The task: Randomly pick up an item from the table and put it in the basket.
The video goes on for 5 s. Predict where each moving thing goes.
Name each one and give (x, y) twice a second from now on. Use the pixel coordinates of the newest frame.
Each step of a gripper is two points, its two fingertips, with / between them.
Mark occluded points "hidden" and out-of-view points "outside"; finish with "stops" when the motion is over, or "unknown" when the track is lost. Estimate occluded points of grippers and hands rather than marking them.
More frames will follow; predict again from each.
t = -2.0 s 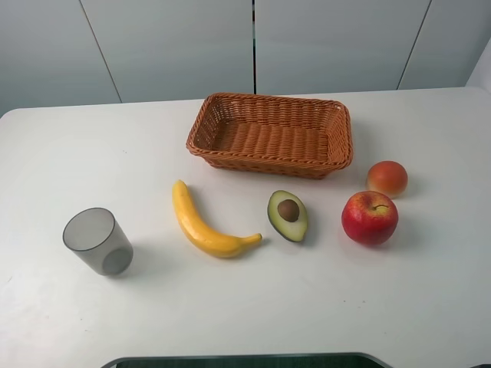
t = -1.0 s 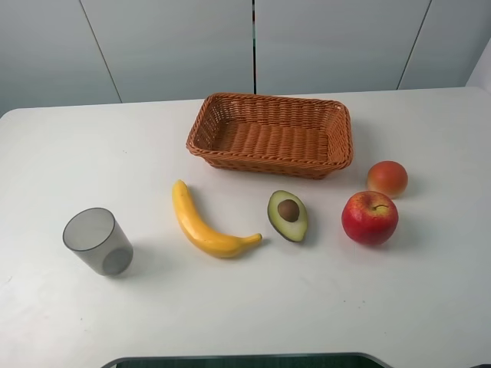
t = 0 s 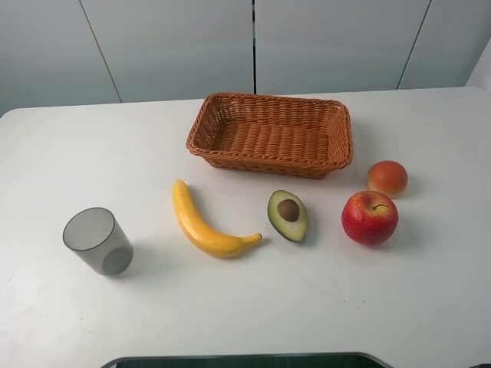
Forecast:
black robot gripper: outside outside outside outside (485, 156)/(489, 156) (383, 194)/(423, 198) (292, 222)/(337, 226) (224, 238)/(256, 241) (188, 255)/(213, 257) (189, 275)/(211, 274) (190, 293)/(210, 288)

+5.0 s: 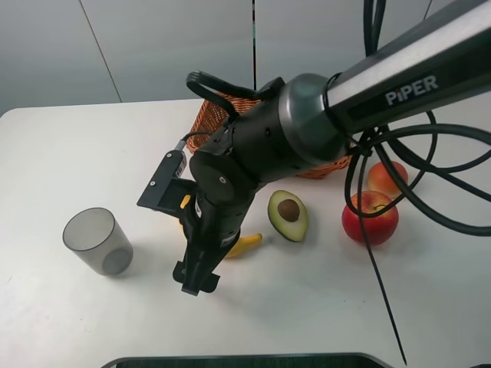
yellow banana: (206, 230) (207, 235) (202, 222) (212, 152) (256, 93) (267, 113) (268, 130) (269, 135) stops
black robot gripper: (189, 293)/(209, 290) (200, 290)/(225, 272) (202, 276)/(229, 250) (226, 211)/(250, 185) (284, 146)/(299, 124) (298, 139)/(312, 123) (306, 103)/(327, 94) outside outside outside outside

